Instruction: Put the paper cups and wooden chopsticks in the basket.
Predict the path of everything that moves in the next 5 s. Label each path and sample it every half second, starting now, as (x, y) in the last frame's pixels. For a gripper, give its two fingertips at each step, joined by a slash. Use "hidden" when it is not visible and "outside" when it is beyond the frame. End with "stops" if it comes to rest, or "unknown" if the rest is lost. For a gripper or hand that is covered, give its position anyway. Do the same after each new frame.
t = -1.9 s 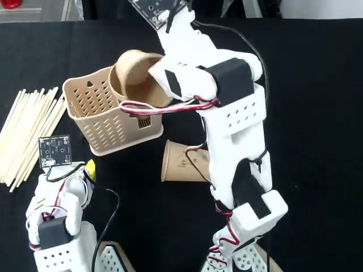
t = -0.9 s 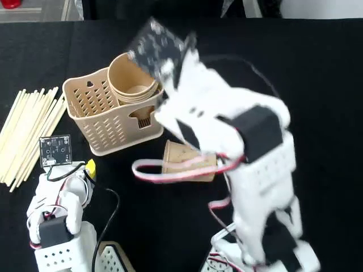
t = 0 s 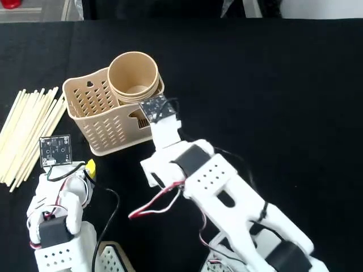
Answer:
brown paper cup: hidden hidden (210, 171) (217, 155) (191, 103) (129, 32) (126, 42) (128, 48) (130, 58) (133, 76) (133, 76)
left gripper: (87, 162)/(92, 159) (87, 162)/(92, 159) (87, 162)/(92, 159) (87, 162)/(92, 159) (87, 162)/(92, 159) (87, 162)/(92, 159) (87, 162)/(92, 159) (87, 162)/(92, 159) (87, 162)/(92, 159) (88, 164)/(93, 162) (68, 159)/(74, 157)
right gripper: (164, 164)/(174, 153) (183, 161)/(190, 154) (202, 157)/(207, 152) (221, 147)/(226, 143) (211, 92)/(217, 88) (154, 14)/(161, 10) (146, 29)/(153, 26) (148, 39)/(155, 35) (149, 48)/(155, 45) (146, 56)/(160, 48) (241, 76)/(254, 74)

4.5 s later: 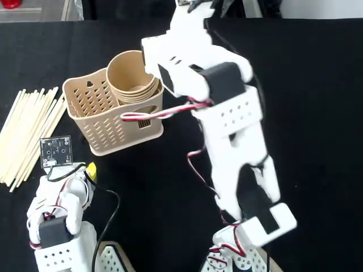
wooden chopstick: (36, 138) (36, 138) (36, 138) (36, 138) (36, 138) (35, 137) (30, 133) (19, 123) (6, 101) (3, 80) (35, 57)
wooden chopstick: (41, 144) (41, 144) (41, 144) (41, 144) (41, 144) (41, 141) (36, 137) (37, 135) (76, 137) stops
left gripper: (88, 164)/(93, 162) (68, 159)/(74, 157) (40, 143)/(59, 142) (23, 124)/(53, 125) (24, 117)/(53, 119) (32, 119)/(55, 120) (29, 110)/(40, 110) (14, 92)/(20, 92) (0, 76)/(5, 76) outside (23, 5)/(30, 2)
right gripper: (146, 56)/(160, 48) (241, 76)/(254, 74) (241, 115)/(249, 114) (239, 129)/(246, 128) (242, 131)/(247, 130) stops

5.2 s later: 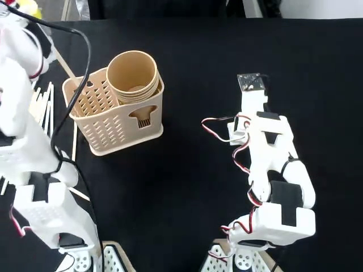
wooden chopstick: (56, 52) (52, 63) (38, 74) (66, 54) (91, 71) (103, 80) (107, 83) stops
pair of wooden chopsticks: (16, 136) (16, 136) (16, 136) (16, 136) (16, 136) (16, 136) (16, 136) (15, 136) (11, 138) (4, 134) (4, 89)
wooden chopstick: (23, 137) (23, 137) (23, 137) (23, 137) (23, 137) (23, 137) (23, 137) (23, 137) (20, 138) (15, 139) (15, 139)
wooden chopstick: (20, 135) (20, 135) (20, 135) (20, 135) (20, 135) (20, 135) (20, 135) (20, 135) (17, 135) (12, 135) (12, 135)
left gripper: (23, 5)/(30, 2) (26, 8)/(32, 5) (11, 40)/(18, 35) (51, 40)/(59, 36) (69, 57)/(92, 52) (19, 82)/(40, 82) (4, 113)/(26, 117) (4, 141)/(28, 148) (4, 153)/(20, 159) (5, 153)/(11, 156) outside

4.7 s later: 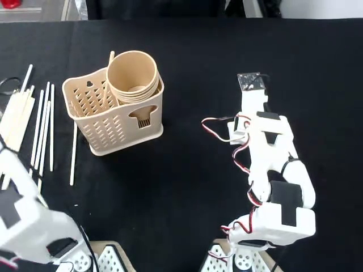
pair of wooden chopsticks: (1, 128) (7, 55) (48, 37) (52, 39) (43, 40) (51, 47) (80, 54) (91, 69) (99, 82) (96, 85) (96, 85)
left gripper: outside (0, 20)/(0, 17) (26, 14)/(34, 9) (33, 22)/(42, 17) (18, 21)/(29, 15) (35, 38)/(43, 33) (87, 73)/(94, 71) (83, 80)/(97, 78) (49, 89)/(71, 88) (0, 106)/(18, 110) (4, 122)/(21, 125)

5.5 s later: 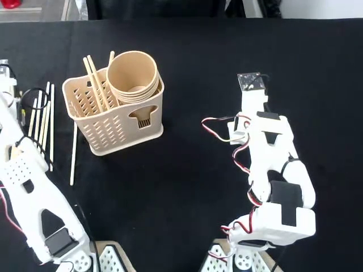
pair of wooden chopsticks: (96, 85) (96, 85) (96, 85) (96, 85) (96, 85) (96, 85) (96, 85) (100, 84) (105, 83) stops
wooden chopstick: (15, 139) (14, 122) (12, 105) (6, 94) (8, 104) (30, 112) (46, 69) (69, 71) (76, 92) stops
wooden chopstick: (12, 135) (11, 118) (10, 102) (5, 91) (8, 101) (30, 109) (47, 65) (84, 64) (112, 83) stops
wooden chopstick: (8, 134) (8, 129) (7, 125) (6, 123) (6, 123) hidden hidden (3, 136) stops
left gripper: (14, 122)/(20, 122) outside outside outside outside (4, 85)/(13, 80) (25, 54)/(34, 48) (57, 53)/(71, 48) (52, 69)/(73, 63) (32, 85)/(46, 83) (12, 101)/(18, 102)

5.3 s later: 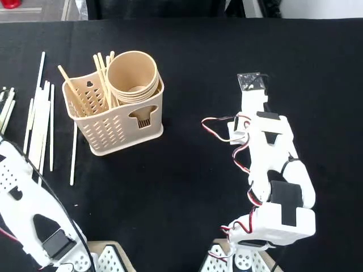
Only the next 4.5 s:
wooden chopstick: (3, 136) (3, 136) (2, 129) (13, 94) (48, 65) (80, 60) (94, 82) (98, 87) stops
left gripper: (0, 110)/(2, 113) (0, 117)/(0, 118) outside (0, 37)/(0, 33) (34, 43)/(37, 40) (73, 54)/(80, 51) (15, 75)/(22, 72) (0, 108)/(7, 110) (0, 118)/(12, 122) (0, 120)/(16, 124)

